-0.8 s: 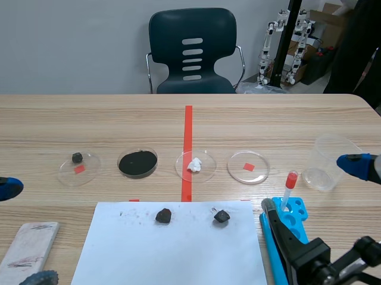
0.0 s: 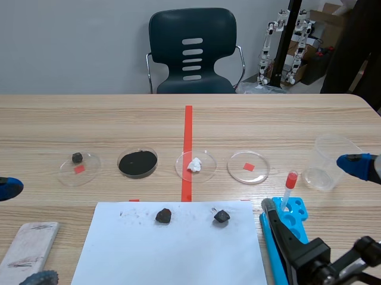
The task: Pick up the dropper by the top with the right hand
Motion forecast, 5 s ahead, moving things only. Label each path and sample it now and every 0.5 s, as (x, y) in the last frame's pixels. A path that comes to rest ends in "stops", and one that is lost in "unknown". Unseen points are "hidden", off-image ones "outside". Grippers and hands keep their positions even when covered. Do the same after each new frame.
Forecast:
clear plastic dropper with red-taped bulb: (286, 197) (286, 197) (286, 197) (286, 197) (286, 197) (286, 197) (286, 197) (286, 197) (286, 197) (288, 195) (292, 191)
robot's right gripper: (305, 182) (318, 192) (330, 214) (327, 199) (313, 180) (308, 179) (302, 176) (301, 169) (301, 170) stops

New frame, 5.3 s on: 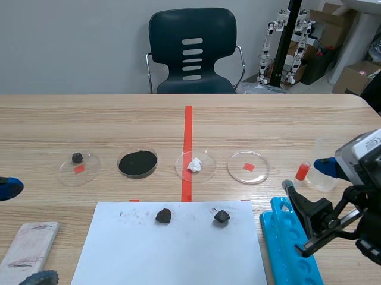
clear plastic dropper with red-taped bulb: (293, 191) (292, 191) (291, 191) (292, 190) (294, 190) (295, 189) (296, 182) (300, 156) (306, 133) (308, 133) (309, 133)
robot's right gripper: (301, 173) (302, 167) (302, 167) (302, 168) (302, 168) (300, 164) (303, 162) (305, 130) (315, 109) stops

